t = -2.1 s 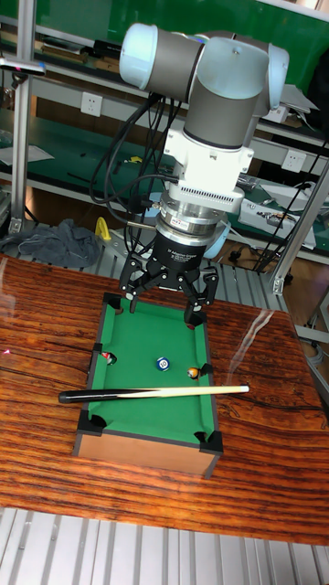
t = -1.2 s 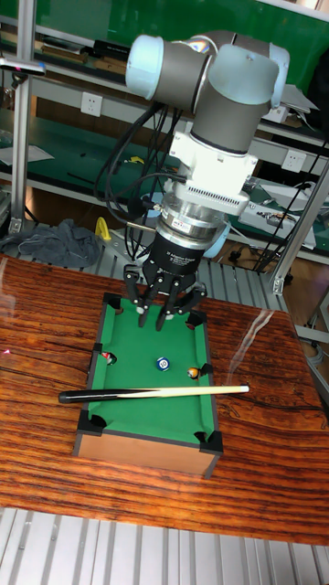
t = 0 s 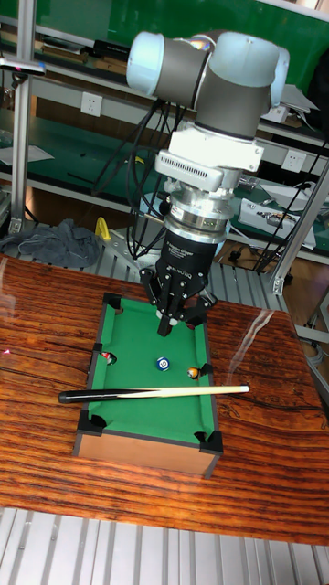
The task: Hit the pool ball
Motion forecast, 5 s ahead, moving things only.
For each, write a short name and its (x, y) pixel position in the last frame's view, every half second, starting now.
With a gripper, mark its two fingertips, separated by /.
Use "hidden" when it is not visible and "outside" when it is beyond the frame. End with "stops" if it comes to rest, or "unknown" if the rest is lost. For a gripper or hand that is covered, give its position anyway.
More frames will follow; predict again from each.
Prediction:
black two-finger gripper: (160, 334)/(165, 336) (168, 336)/(173, 338) (176, 337)/(181, 340) (175, 336)/(180, 338) (174, 335)/(179, 337) (174, 332)/(179, 335) (161, 331)/(166, 333) (141, 330)/(145, 333) (121, 334)/(125, 337) (105, 356)/(110, 359) (90, 378)/(94, 380)

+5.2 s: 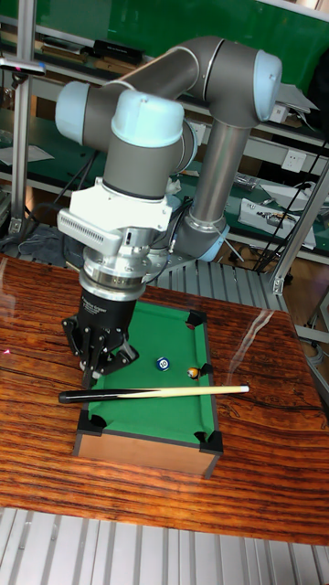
black two-finger gripper: (84, 387)/(88, 389) (85, 390)/(90, 393) (85, 386)/(103, 398) (84, 379)/(116, 401) (85, 374)/(117, 394) (82, 379)/(115, 399) (79, 385)/(112, 404) (79, 387)/(112, 405) (79, 387)/(113, 405) (79, 387)/(114, 404) (77, 386)/(113, 402)

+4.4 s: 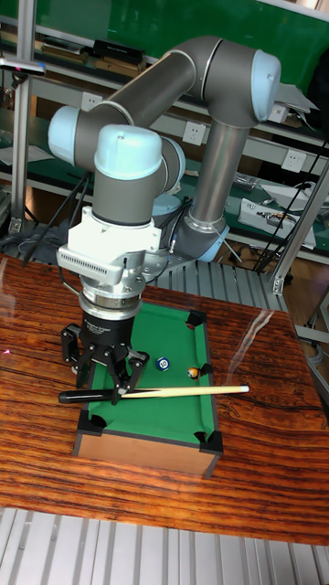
wooden pool cue with black handle: (154, 393) (154, 393) (151, 391) (146, 388) (146, 390) (141, 386) (133, 377) (125, 369) (124, 363) (126, 357) (127, 352)
blue number 10 ball: (163, 364) (163, 364) (163, 364) (163, 364) (163, 364) (162, 362) (159, 360) (157, 357) (159, 357) (161, 358) (163, 360)
black two-finger gripper: (79, 388)/(114, 405) (78, 386)/(113, 402) (75, 382)/(111, 398) (72, 375)/(108, 392) (74, 376)/(107, 394) (74, 381)/(106, 399) (74, 388)/(105, 405) (73, 395)/(105, 412) (76, 392)/(104, 405) (81, 385)/(103, 395) (86, 379)/(102, 385)

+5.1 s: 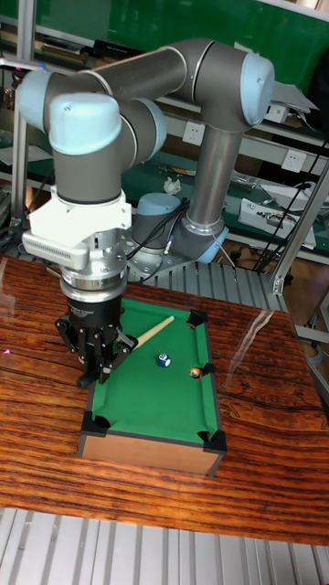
wooden pool cue with black handle: (127, 351) (129, 346) (127, 344) (118, 350) (104, 361) (99, 375) (97, 381) (97, 381) (97, 382) (80, 381) (59, 379)
blue number 10 ball: (164, 360) (164, 358) (163, 352) stops
miniature green pool table: (155, 382) (156, 379) (156, 374) stops
black two-finger gripper: (87, 378)/(102, 383) (90, 373)/(105, 378) (90, 373)/(105, 378) (81, 383)/(96, 388) (66, 400)/(81, 405) (59, 417)/(75, 423) (56, 424)/(72, 431) (56, 426)/(72, 433) stops

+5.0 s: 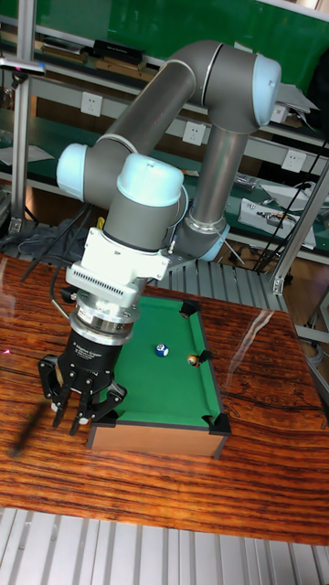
wooden pool cue with black handle: (59, 379) (20, 327) (11, 312) (9, 306) (9, 306) (9, 306) hidden hidden hidden hidden hidden
black two-finger gripper: (55, 427)/(72, 435) (56, 421)/(71, 428) (54, 406)/(71, 411) (51, 388)/(72, 393) (34, 377)/(61, 382) (21, 367)/(51, 372) (13, 358)/(45, 363) (5, 349)/(38, 354) (1, 342)/(35, 346) (4, 338)/(39, 343) (8, 335)/(43, 339)

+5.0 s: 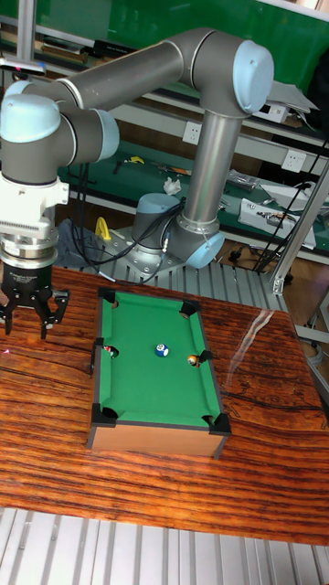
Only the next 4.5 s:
black two-finger gripper: (8, 335)/(43, 339) (10, 332)/(40, 341) (11, 330)/(37, 342) (4, 324)/(24, 336) (0, 321)/(15, 334) (0, 323)/(8, 336) (0, 325)/(2, 338) outside outside outside

